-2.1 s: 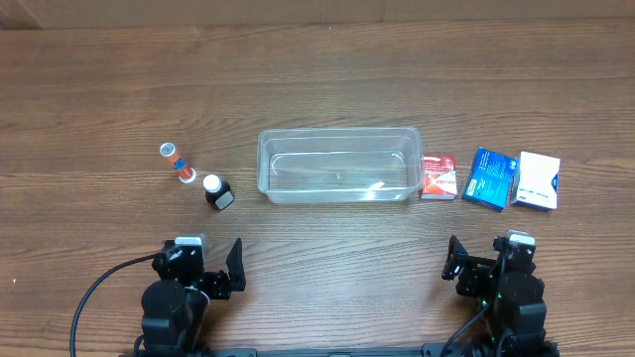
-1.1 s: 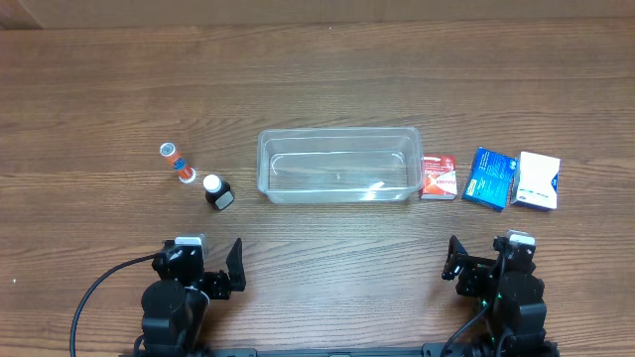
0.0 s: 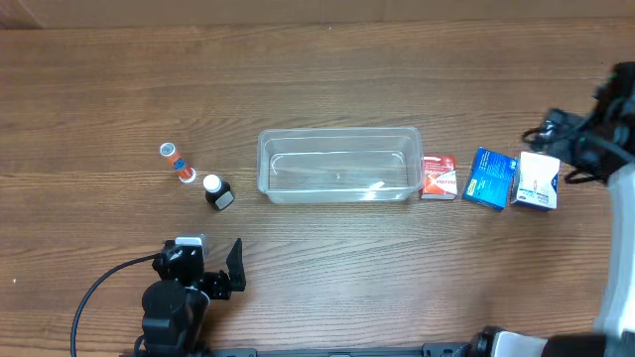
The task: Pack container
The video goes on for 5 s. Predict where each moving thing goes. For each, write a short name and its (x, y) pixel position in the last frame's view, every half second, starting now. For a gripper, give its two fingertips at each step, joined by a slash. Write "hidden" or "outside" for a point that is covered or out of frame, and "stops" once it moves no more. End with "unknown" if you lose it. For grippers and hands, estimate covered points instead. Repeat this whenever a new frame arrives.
white medicine box: (537, 180) (536, 183) (533, 181) (544, 188) (544, 188) (545, 188) (529, 139) (376, 157) (393, 161) (389, 165) (389, 165)
robot's right gripper: (540, 136)/(595, 161) (522, 169)/(564, 183) (514, 175)/(557, 192) (536, 168)/(579, 188) (545, 164)/(590, 186) (522, 183)/(566, 192) (513, 141)/(543, 151) (362, 160)/(393, 161) (380, 159)/(419, 159) (474, 133)/(526, 150) (463, 172)/(504, 185)

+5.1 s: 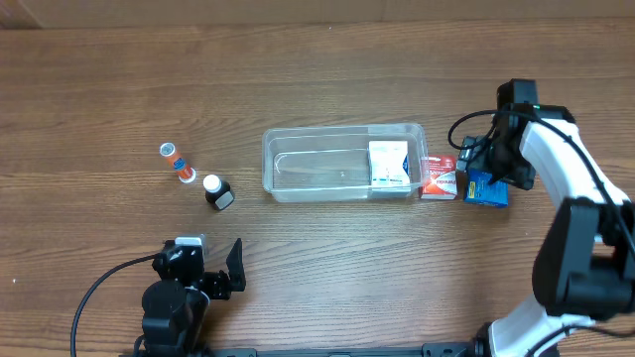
blue medicine box: (486, 178) (486, 184) (411, 151) (359, 136) (356, 154) (352, 168) (345, 168) stops
red medicine box: (439, 177) (439, 177) (439, 177) (439, 177) (439, 177) (439, 177) (444, 182) (403, 164) (323, 147) (300, 169) (300, 170)
clear plastic container: (344, 163) (344, 163) (344, 163) (345, 163) (346, 163) (345, 164) (336, 164) (330, 165) stops
robot's right gripper: (466, 167)/(510, 180) (477, 176)/(514, 188) (460, 134)/(497, 138) (338, 157)/(367, 158) (340, 142)/(382, 139) (428, 161)/(453, 169) (422, 169)/(461, 178) (442, 163)/(474, 172) (285, 158)/(317, 155) (292, 172)/(329, 169) (482, 106)/(533, 135)

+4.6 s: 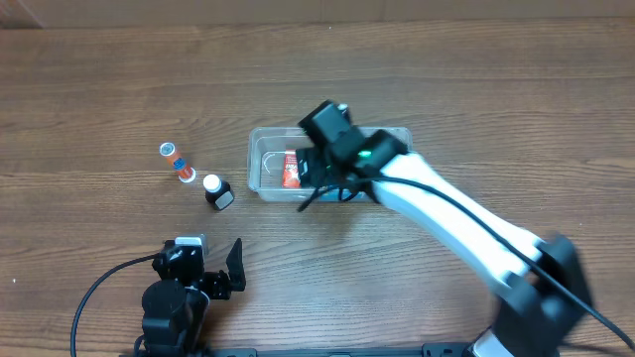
orange tube: (178, 163) (178, 163) (178, 163) (178, 163) (177, 143) (252, 141) (270, 148) (269, 150) (269, 150) hidden hidden
dark bottle with white cap: (218, 192) (218, 192) (218, 192) (218, 192) (218, 192) (218, 192) (218, 192) (218, 192) (216, 198) (236, 187) (266, 169)
robot's left gripper: (189, 240)/(239, 242) (193, 236)/(241, 238) (132, 172)/(193, 157) (143, 160)/(179, 146) (163, 149)/(170, 147) (264, 112)/(272, 113) (263, 135)/(279, 138) (197, 140)/(233, 140) (209, 186)/(222, 185) (211, 145)/(224, 145) (263, 162)/(275, 163)
robot's right gripper: (306, 167)/(348, 162) (478, 113)/(528, 142) stops

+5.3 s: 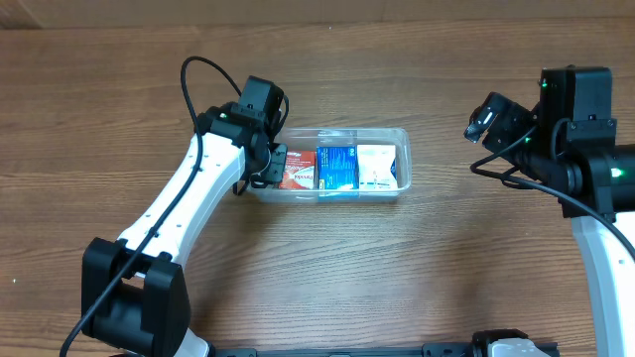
robot's left gripper: (258, 171)/(270, 172) (250, 174)/(281, 177) (95, 159)/(159, 135) (87, 165)/(150, 137) (89, 165)/(152, 137) (89, 165)/(152, 137) (89, 165)/(152, 137) (88, 165)/(152, 137) (184, 204)/(238, 211) (202, 231)/(250, 240) (201, 229)/(249, 238)
robot's right gripper: (475, 116)/(525, 145) (475, 116)/(525, 145) (475, 116)/(525, 145) (479, 120)/(530, 149) (481, 205)/(523, 226) (468, 221)/(508, 239) (437, 234)/(486, 225) stops

